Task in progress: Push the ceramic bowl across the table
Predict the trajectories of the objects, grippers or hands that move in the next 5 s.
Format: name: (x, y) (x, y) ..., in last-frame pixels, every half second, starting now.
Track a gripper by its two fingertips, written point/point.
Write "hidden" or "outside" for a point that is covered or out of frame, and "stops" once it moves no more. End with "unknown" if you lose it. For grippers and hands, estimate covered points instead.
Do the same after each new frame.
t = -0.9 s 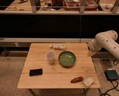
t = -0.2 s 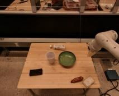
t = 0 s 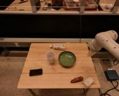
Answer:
green ceramic bowl: (67, 59) (67, 59) (67, 59) (67, 59) (67, 59) (67, 59) (67, 59) (67, 59) (66, 60) (63, 60) (60, 61)
translucent plastic cup: (51, 57) (51, 57) (51, 57) (51, 57) (51, 57) (51, 57) (51, 57) (51, 57) (51, 57) (50, 57) (48, 57)
robot gripper: (88, 55)/(88, 46) (88, 55)/(88, 46) (88, 55)/(88, 46) (88, 55)/(88, 46) (87, 56)/(87, 46) (85, 59)/(85, 50) (82, 61)/(82, 56) (79, 59)/(79, 57) (76, 59)/(76, 57) (73, 60)/(73, 58) (70, 61)/(70, 59)

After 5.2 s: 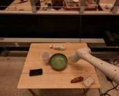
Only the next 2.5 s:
green ceramic bowl: (58, 62) (55, 62) (51, 63) (47, 65) (43, 67) (41, 68)
translucent plastic cup: (46, 57) (42, 57) (39, 57) (36, 57) (35, 56) (34, 56)
black smartphone: (36, 72) (36, 72) (36, 72) (33, 74) (29, 76) (28, 77)
robot gripper: (68, 61)/(68, 60) (64, 61)/(64, 59) (60, 60)/(60, 58) (56, 62)/(56, 61) (53, 64)/(52, 63) (52, 65)/(51, 63)

